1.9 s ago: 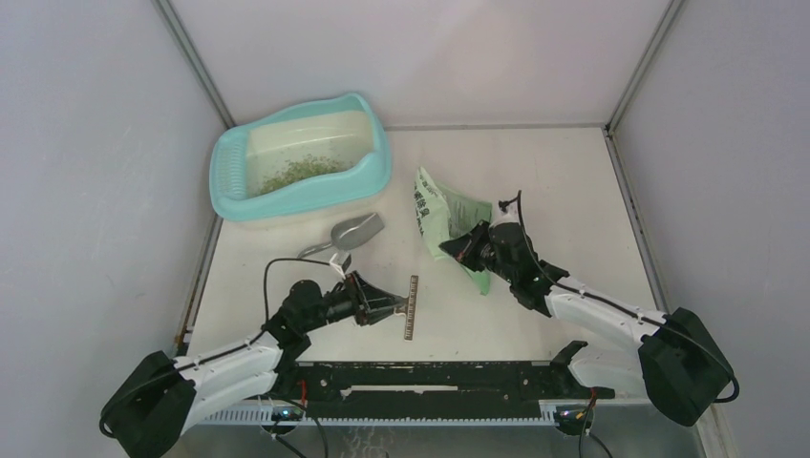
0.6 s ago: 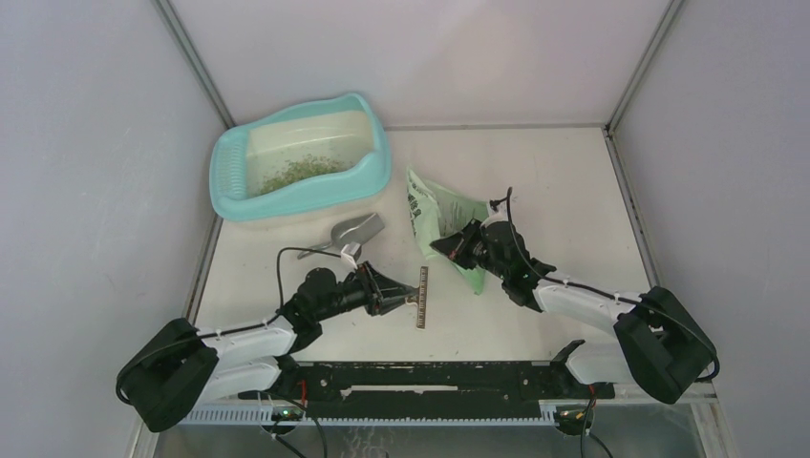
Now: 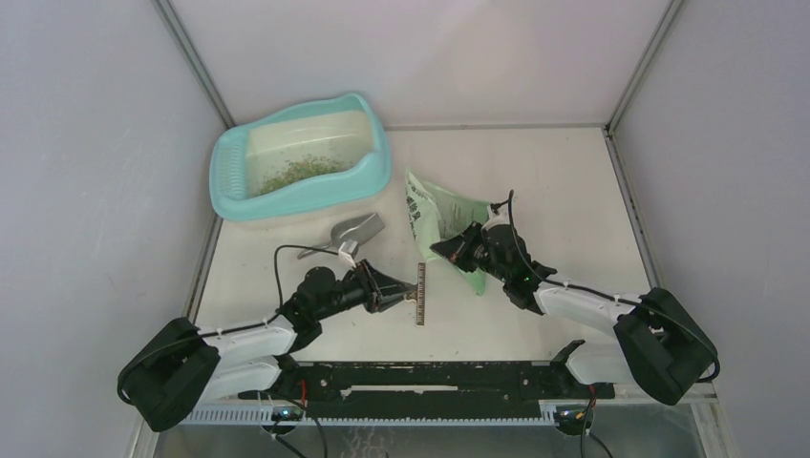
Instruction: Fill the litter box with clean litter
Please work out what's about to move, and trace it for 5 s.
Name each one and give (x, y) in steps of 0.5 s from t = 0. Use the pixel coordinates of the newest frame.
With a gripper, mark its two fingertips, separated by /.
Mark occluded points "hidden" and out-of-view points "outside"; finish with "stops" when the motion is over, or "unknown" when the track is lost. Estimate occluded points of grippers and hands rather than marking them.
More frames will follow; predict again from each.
robot's left gripper: (412, 290)/(413, 287) (413, 289)/(414, 286) (414, 290)/(415, 287) (414, 288)/(415, 285) (414, 285)/(415, 282) (413, 283)/(414, 280) (414, 281)/(414, 279) (414, 278)/(415, 275) (415, 278)/(415, 275) (410, 275)/(411, 273) (404, 275)/(405, 272)
robot's right gripper: (432, 247)/(432, 247) (432, 247)/(432, 247) (433, 247)/(433, 247) (433, 247)/(433, 247) (433, 247)/(433, 247) (433, 250)/(433, 250) (432, 252)/(432, 252) (430, 253)/(430, 253) (428, 263)/(428, 263) (428, 277)/(428, 277) (428, 282)/(428, 282)

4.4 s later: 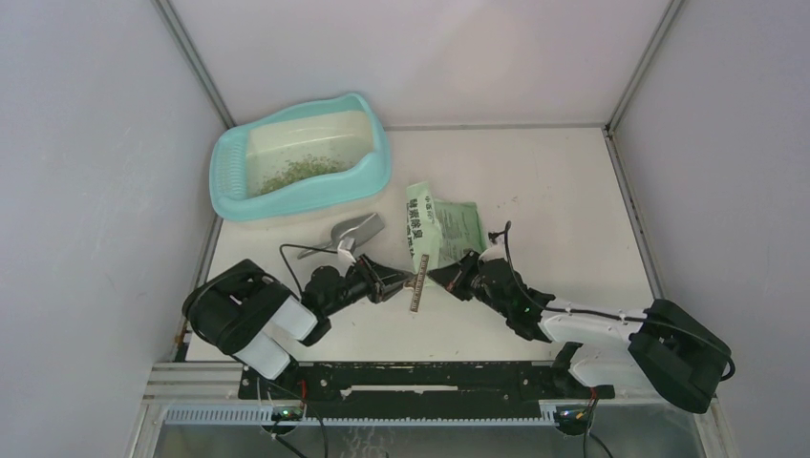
green litter bag: (443, 234) (441, 237) (439, 241) (437, 244) (433, 247) (430, 250) (426, 252) (421, 259) (417, 269) (416, 274) (416, 277)
brown bag clip: (419, 282) (415, 284) (410, 285) (406, 286) (402, 285) (398, 284) (393, 281) (389, 277) stops
robot's left gripper: (412, 275)/(412, 272) (405, 275)/(406, 272) (402, 275)/(404, 272) (399, 267)/(400, 264) (394, 266)/(396, 264) (390, 266)/(392, 265) (383, 263)/(385, 261) (376, 259)/(378, 257) stops
robot's right gripper: (428, 274)/(428, 274) (428, 282)/(428, 282) (425, 285)/(425, 285) (421, 289)/(421, 289) (417, 293)/(417, 293) (409, 292)/(409, 292) (401, 292)/(401, 292) (393, 299)/(393, 299) (383, 305)/(383, 305) (377, 315)/(377, 315) (377, 314)/(377, 314)

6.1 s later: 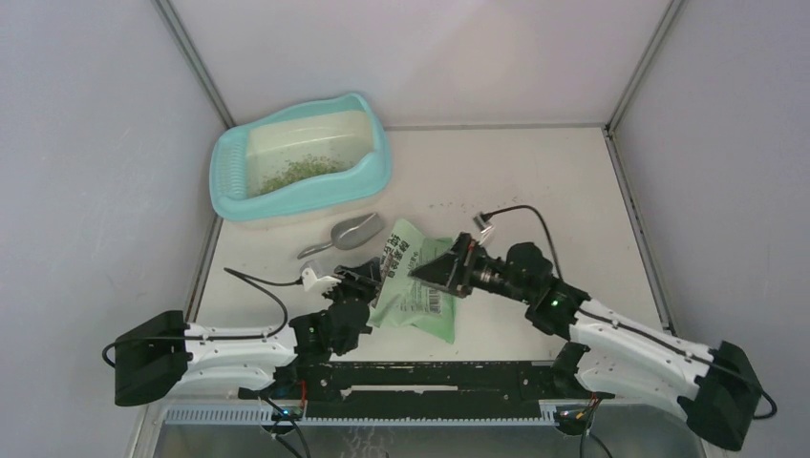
green litter bag: (416, 281) (420, 281) (421, 280) (417, 280) (417, 274) (430, 256) (443, 238) (447, 238) (447, 238) (450, 237) (460, 235)
brown bag clip: (382, 280) (389, 276) (393, 274) (384, 279) (378, 280) (397, 269) (415, 258) (434, 263) (434, 263) (437, 262) (446, 259)
metal scoop: (347, 234) (347, 234) (347, 234) (347, 234) (347, 234) (347, 234) (347, 234) (347, 234) (347, 234) (352, 236) (369, 242)
robot's left gripper: (368, 265)/(376, 257) (374, 264)/(383, 256) (391, 256)/(397, 252) (369, 263)/(376, 258) (340, 268)/(346, 262) (323, 263)/(337, 253) (313, 254)/(329, 245) (328, 232)/(341, 227) (350, 233)/(364, 233) (361, 241)/(374, 241) (381, 239)/(393, 238)
robot's right gripper: (409, 273)/(421, 280) (441, 268)/(457, 279) (446, 281)/(466, 291) (415, 321)/(441, 323) (396, 324)/(425, 324) (403, 313)/(422, 310) (448, 262)/(467, 265) (466, 244)/(490, 247) (472, 258)/(497, 262) (476, 263)/(501, 268) (477, 266)/(502, 271)

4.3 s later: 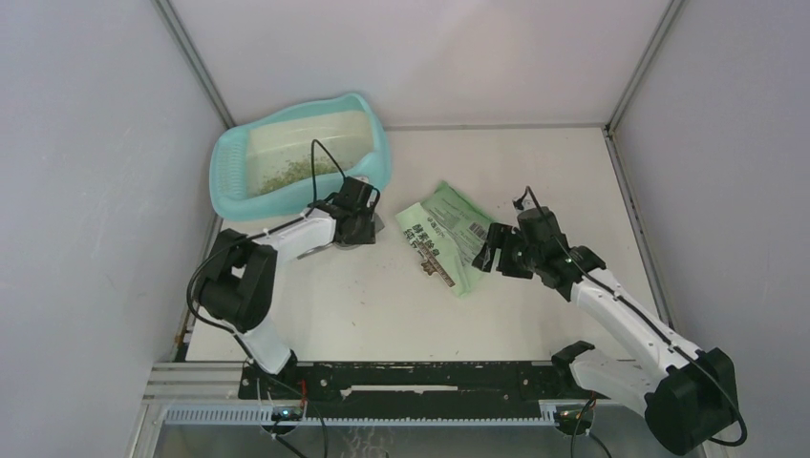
green litter bag: (447, 238) (456, 236) (466, 233) (470, 234) stops
brown bag clip: (434, 263) (443, 260) (452, 257) (457, 263) stops
metal scoop: (347, 234) (363, 240) (380, 245) stops
robot's left gripper: (357, 240)/(370, 240) (374, 239)/(386, 239) (405, 236)/(416, 236) (402, 196)/(433, 198) (282, 238)/(317, 226) (245, 265)/(278, 247) (254, 257)/(287, 244) (245, 239)/(279, 226) (247, 247)/(281, 234) (255, 239)/(288, 229) (254, 237)/(288, 227)
robot's right gripper: (475, 262)/(501, 267) (476, 267)/(501, 272) (485, 261)/(510, 268) (501, 249)/(531, 259) (540, 232)/(574, 242) (546, 239)/(579, 252) (547, 222)/(580, 234) (553, 217)/(586, 229) (540, 217)/(573, 224) stops

